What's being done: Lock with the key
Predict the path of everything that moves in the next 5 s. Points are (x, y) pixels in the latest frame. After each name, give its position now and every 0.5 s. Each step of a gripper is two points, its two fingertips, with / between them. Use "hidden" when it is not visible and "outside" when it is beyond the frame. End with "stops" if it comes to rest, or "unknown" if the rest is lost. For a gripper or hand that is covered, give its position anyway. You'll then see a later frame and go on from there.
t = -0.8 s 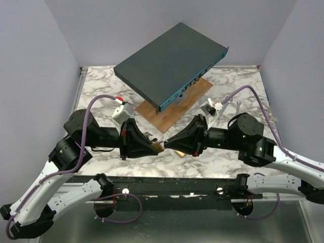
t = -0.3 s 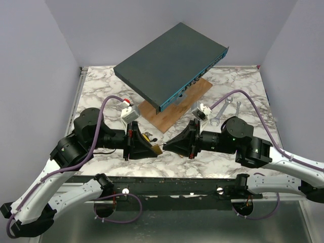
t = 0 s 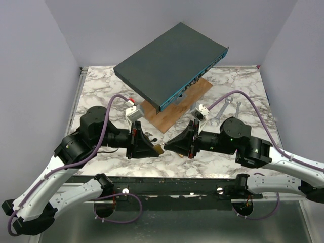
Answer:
small brass padlock: (159, 148) (162, 148) (165, 145) (162, 148) (166, 145) (173, 143) (175, 144) (175, 144) (176, 144) (178, 143) (186, 136)
small silver key: hidden hidden hidden (153, 152) (159, 148) (165, 146) (168, 146) hidden hidden (170, 148) (170, 147)
robot's left gripper: (161, 152)/(161, 153) (163, 152)/(163, 153) (166, 148)/(166, 149) (169, 138)/(170, 143) (165, 132)/(166, 139) (166, 141)/(167, 148) (169, 144)/(169, 149) (170, 145)/(169, 149) stops
robot's right gripper: (162, 147)/(162, 147) (164, 147)/(164, 147) (167, 143)/(168, 143) (164, 143)/(165, 143) (171, 142)/(171, 142) (179, 140)/(179, 140) (180, 141)/(180, 141) (180, 142)/(180, 141) (180, 141)/(180, 141) (181, 141)/(181, 140) (192, 130)/(193, 130)

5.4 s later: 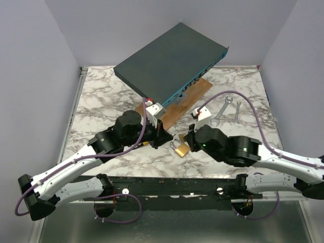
small brass padlock: (184, 138) (199, 142) (206, 144) (207, 146) stops
small silver key: (174, 136) (189, 137) (198, 139) (202, 140) hidden hidden hidden (215, 155) stops
robot's left gripper: (173, 137)/(173, 137) (186, 139)/(186, 139) (198, 141)/(198, 141) (201, 142)/(202, 142) (203, 144)/(203, 144) (209, 148)/(209, 148) (214, 148)/(215, 148) (212, 149)/(213, 149) (206, 149)/(210, 151) (194, 133)/(209, 143) (152, 103)/(171, 109)
robot's right gripper: (186, 135)/(186, 135) (204, 137)/(204, 137) (208, 142)/(209, 143) (207, 144)/(213, 147) (209, 144)/(215, 148) (216, 124)/(226, 132) (218, 124)/(229, 133) (218, 124)/(229, 132) (218, 122)/(230, 131) (219, 108)/(234, 119) (213, 89)/(229, 100)

